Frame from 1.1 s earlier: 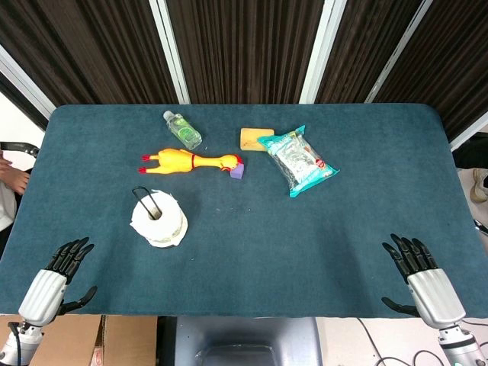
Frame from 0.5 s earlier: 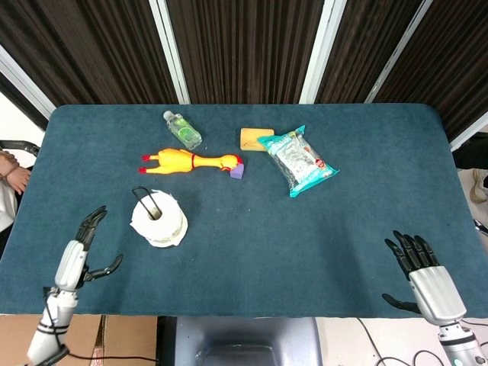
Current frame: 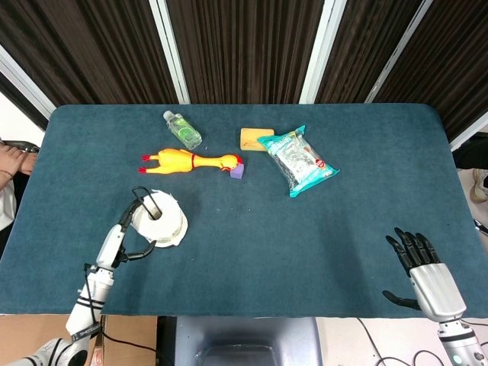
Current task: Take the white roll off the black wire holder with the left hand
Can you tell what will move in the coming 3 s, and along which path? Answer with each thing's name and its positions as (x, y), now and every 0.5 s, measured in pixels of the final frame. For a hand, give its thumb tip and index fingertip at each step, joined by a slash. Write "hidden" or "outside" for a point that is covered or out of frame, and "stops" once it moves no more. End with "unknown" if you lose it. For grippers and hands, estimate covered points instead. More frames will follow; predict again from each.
white paper roll: (159, 219) (161, 218) (150, 205) (115, 184) (67, 163) (84, 197) (111, 224)
left robot hand: (156, 242)/(142, 200) (161, 233)/(149, 196) (150, 219)/(140, 187) (115, 201)/(99, 170) (67, 183)/(43, 150) (85, 212)/(70, 183) (115, 234)/(96, 199)

